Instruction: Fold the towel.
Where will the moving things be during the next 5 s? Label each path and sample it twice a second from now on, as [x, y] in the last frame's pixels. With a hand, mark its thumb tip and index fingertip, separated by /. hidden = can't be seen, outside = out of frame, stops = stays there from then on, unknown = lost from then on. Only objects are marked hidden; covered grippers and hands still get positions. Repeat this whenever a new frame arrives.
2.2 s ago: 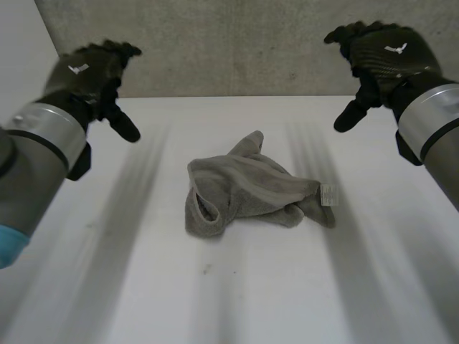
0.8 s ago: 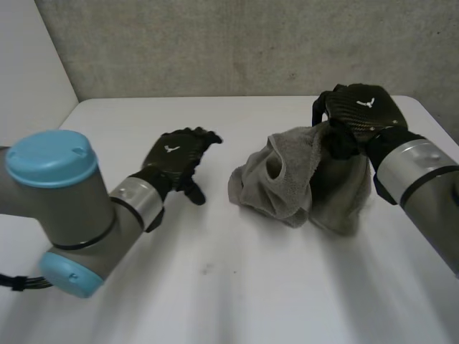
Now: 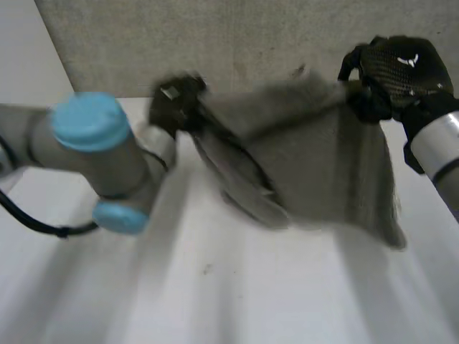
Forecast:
gray towel: [306, 153] [253, 179] [242, 242] [242, 242] [245, 234] [256, 214] [266, 211] [267, 216] [265, 123] [228, 162] [238, 177]
left robot hand: [198, 130]/[203, 98] [169, 181]/[177, 137] [181, 257]/[200, 209] [192, 240]/[222, 200] [199, 228]/[236, 196] [197, 224]/[235, 198] [197, 235]/[232, 208] [212, 252]/[251, 223] [168, 80]/[180, 49] [157, 198]/[168, 176] [157, 222]/[169, 198]
right robot hand: [358, 110]/[342, 83] [351, 162]/[326, 116] [335, 231]/[304, 177] [312, 241]/[283, 204] [312, 226]/[287, 200] [354, 166]/[333, 142] [393, 150]/[373, 128] [388, 157]/[368, 135] [413, 59]/[398, 23] [360, 165]/[344, 147] [361, 208]/[345, 189]

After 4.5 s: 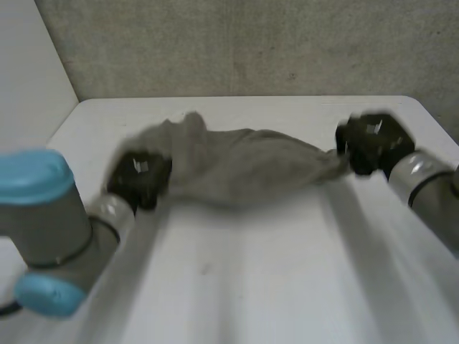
gray towel: [227, 163] [239, 177] [244, 183] [245, 184] [245, 180] [239, 144] [250, 132] [245, 156] [238, 180] stops
left robot hand: [156, 204]/[168, 182] [157, 223]/[169, 198] [142, 226]/[152, 203] [131, 228]/[142, 200] [130, 218]/[138, 193] [69, 139]/[96, 99] [100, 76]/[118, 49] [125, 140]/[137, 119] [138, 215]/[148, 196] [137, 217]/[148, 198] [136, 221]/[148, 201]
right robot hand: [358, 170]/[341, 152] [361, 209]/[345, 190] [368, 223]/[352, 201] [370, 223]/[354, 199] [372, 211]/[357, 187] [442, 81]/[425, 55] [413, 49]/[398, 22] [374, 130]/[359, 109] [346, 212]/[330, 194] [348, 214]/[324, 184] [364, 215]/[329, 174]

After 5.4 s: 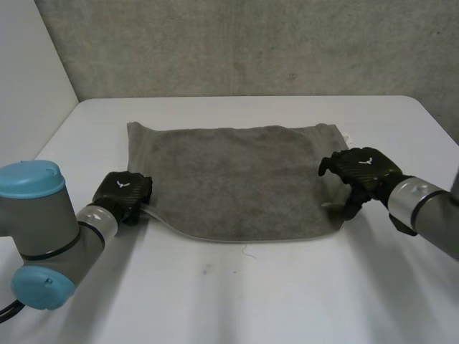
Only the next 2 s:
gray towel: [239, 181] [241, 173] [245, 179] [243, 174] [242, 171]
left robot hand: [136, 221]/[148, 201] [133, 221]/[144, 201] [134, 211]/[144, 192] [133, 193]/[143, 172] [132, 182]/[142, 161]
right robot hand: [346, 216]/[321, 173] [366, 192]/[354, 152] [356, 226]/[332, 183] [352, 219]/[336, 190] [350, 216]/[339, 195]

